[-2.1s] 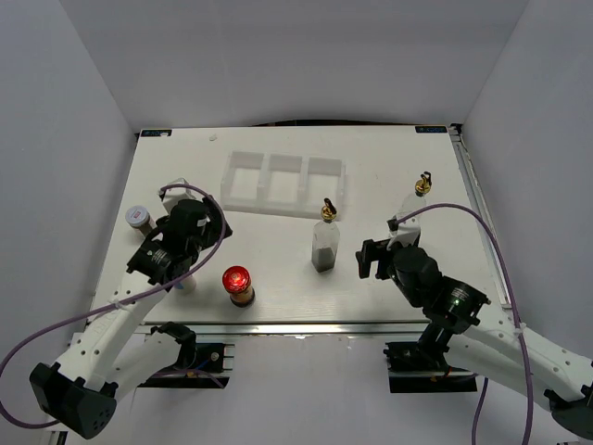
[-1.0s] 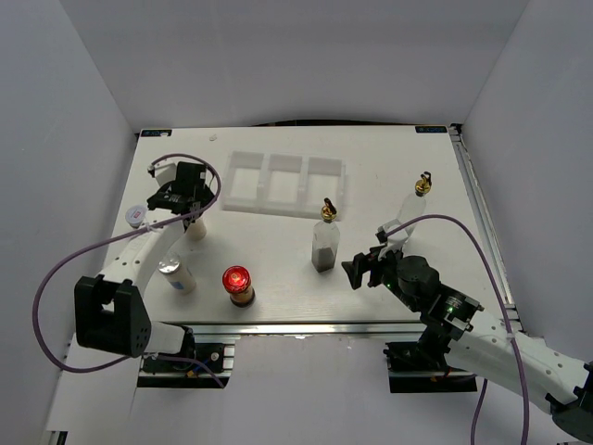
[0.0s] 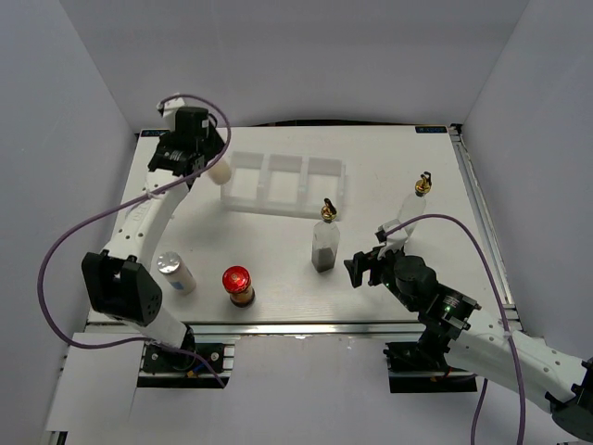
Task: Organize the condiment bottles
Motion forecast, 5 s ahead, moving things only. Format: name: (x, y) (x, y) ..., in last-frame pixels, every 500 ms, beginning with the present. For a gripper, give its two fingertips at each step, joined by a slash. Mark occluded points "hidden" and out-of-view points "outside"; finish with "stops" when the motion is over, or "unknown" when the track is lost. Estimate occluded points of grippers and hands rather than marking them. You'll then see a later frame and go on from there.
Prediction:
silver-lid shaker with beige powder: (212, 162) (241, 144) (243, 151) (245, 158) stops
silver-lid shaker with blue label: (176, 273) (176, 273) (176, 273) (176, 273) (176, 273) (176, 273) (176, 273) (176, 273) (180, 265) (212, 202) (235, 168)
robot's left gripper: (192, 156)/(216, 142) (222, 133)/(246, 124) (229, 136)/(252, 130) (233, 144)/(256, 141) (231, 147)/(258, 144) (209, 160)/(239, 152) (163, 225)/(194, 207) (150, 274)/(179, 255) (163, 273)/(182, 259) (196, 203)/(216, 190) (218, 167)/(238, 157)

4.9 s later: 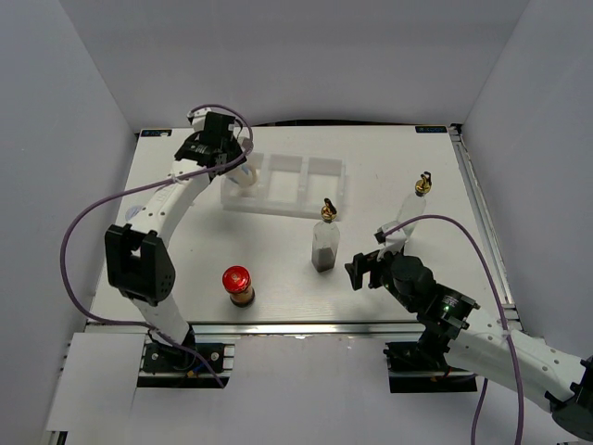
red-lid sauce jar: (239, 286) (239, 286) (239, 286) (239, 286) (239, 286) (239, 286) (241, 286) (256, 249) (274, 191) (281, 163) (287, 164)
robot's left gripper: (217, 169)/(237, 159) (223, 172)/(242, 164) (220, 172)/(247, 162) (219, 186)/(250, 175) (211, 257)/(243, 250) (219, 276)/(251, 270) (225, 287)/(253, 286) (240, 261)/(268, 263) (268, 180)/(294, 179) (263, 156)/(288, 154) (274, 161)/(297, 160)

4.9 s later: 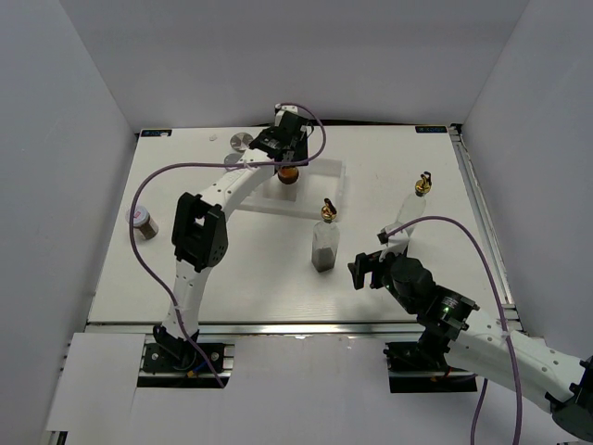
small white-lid brown jar: (142, 222) (142, 222) (142, 222) (142, 222) (142, 222) (142, 222) (144, 221) (154, 217) (218, 186) (269, 174) (283, 175)
robot's left gripper: (274, 159)/(297, 159) (268, 158)/(292, 157) (270, 150)/(298, 148) (229, 129)/(261, 120) (142, 228)/(162, 207) (127, 227)/(143, 203) (133, 226)/(147, 207) (138, 227)/(151, 210) (201, 173)/(222, 162) (266, 155)/(290, 152) (271, 166)/(293, 166)

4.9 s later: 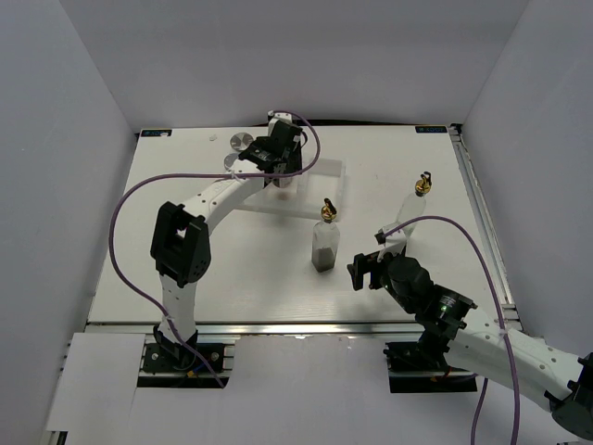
gold-spout bottle with dark contents: (325, 239) (325, 239) (325, 239) (325, 239) (325, 239) (326, 238) (328, 234) (328, 191) (331, 164) (326, 155) (322, 151)
robot's left gripper: (271, 167)/(293, 166) (271, 176)/(292, 175) (265, 177)/(289, 176) (263, 168)/(291, 166) (239, 177)/(270, 171) (219, 191)/(250, 182) (212, 196)/(243, 187) (208, 197)/(240, 188) (203, 200)/(234, 189) stops
robot's right gripper: (348, 265)/(376, 255) (348, 265)/(376, 255) (340, 270)/(364, 255) (333, 276)/(354, 257) (330, 257)/(353, 237) (311, 228)/(335, 207) (310, 214)/(320, 205) (315, 164)/(328, 156) (321, 133)/(332, 128) (319, 121)/(330, 118) (316, 117)/(327, 114)

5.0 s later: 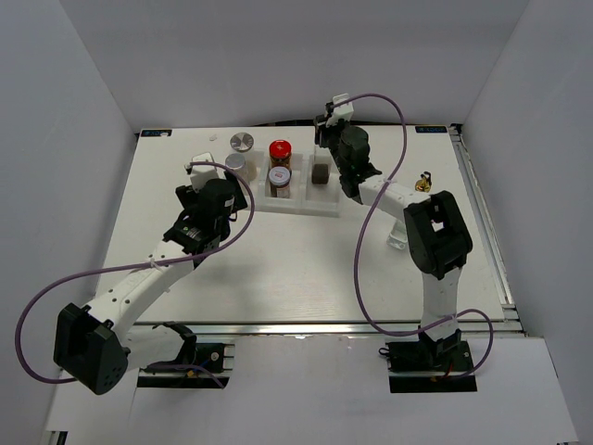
gold-spout bottle with clear liquid: (410, 214) (410, 214) (410, 214) (410, 214) (410, 214) (410, 214) (405, 213) (375, 196) (339, 178) (327, 168) (325, 169)
robot's right gripper: (316, 117)/(328, 114) (313, 114)/(334, 109) (314, 109)/(343, 101) (347, 124)/(380, 120) (414, 150)/(450, 156) (406, 186)/(440, 189) (410, 190)/(424, 190) (381, 173)/(394, 171) (328, 150)/(339, 144) (320, 138)/(331, 133) (318, 149)/(329, 144)

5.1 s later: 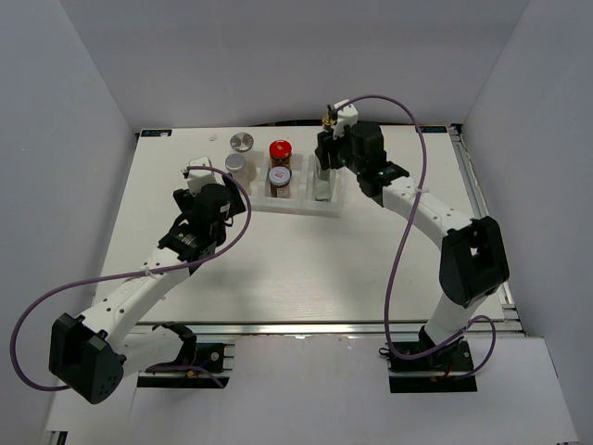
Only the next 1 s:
robot's left gripper: (200, 203)/(232, 193) (199, 204)/(231, 194) (165, 211)/(193, 193)
robot's right gripper: (316, 150)/(333, 143) (329, 141)/(358, 131) (383, 214)/(415, 217)

